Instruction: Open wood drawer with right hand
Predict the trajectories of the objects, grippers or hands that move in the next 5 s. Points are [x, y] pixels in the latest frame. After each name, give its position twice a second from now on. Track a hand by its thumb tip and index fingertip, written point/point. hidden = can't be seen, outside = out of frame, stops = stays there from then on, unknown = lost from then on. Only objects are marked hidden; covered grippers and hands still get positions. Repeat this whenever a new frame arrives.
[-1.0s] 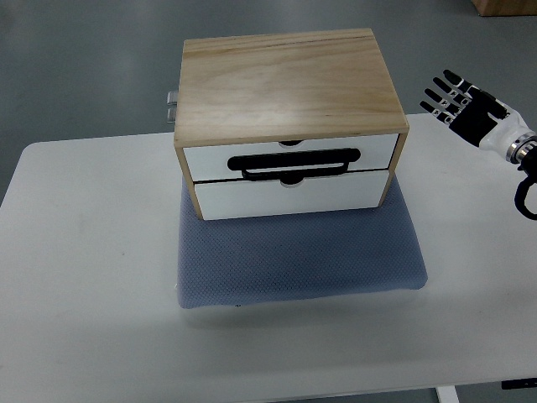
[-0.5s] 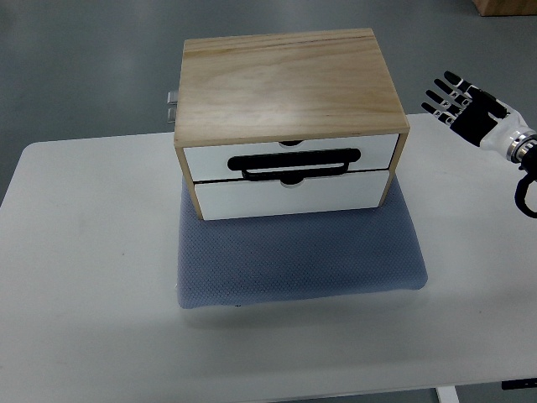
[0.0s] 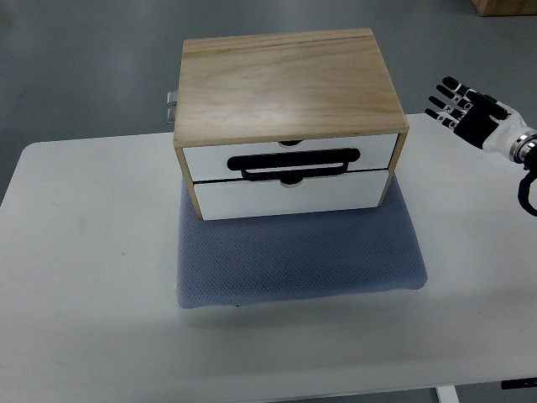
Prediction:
white-front wooden drawer with black handle: [291, 158] [291, 158] [291, 158] [291, 158] [291, 158] [291, 158] [291, 158] [291, 158] [291, 161] [293, 171] [295, 179]
black and white robot hand: [450, 81]/[444, 80] [467, 63]/[456, 66] [474, 69]/[470, 39] [443, 106]/[425, 48] [355, 190]/[288, 113] [347, 203]/[284, 138] [342, 207]/[281, 144] [345, 213]/[283, 155] [342, 225]/[284, 166] [337, 248]/[274, 186] [341, 269]/[274, 206]

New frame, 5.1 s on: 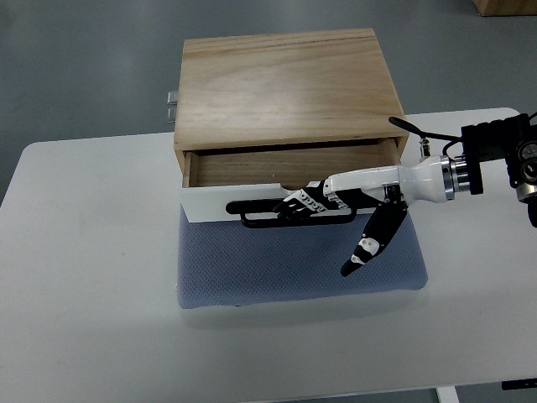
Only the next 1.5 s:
black and white robot hand: [342, 274]/[274, 210] [351, 284]/[276, 218] [394, 166]/[339, 122] [438, 47]/[403, 25]

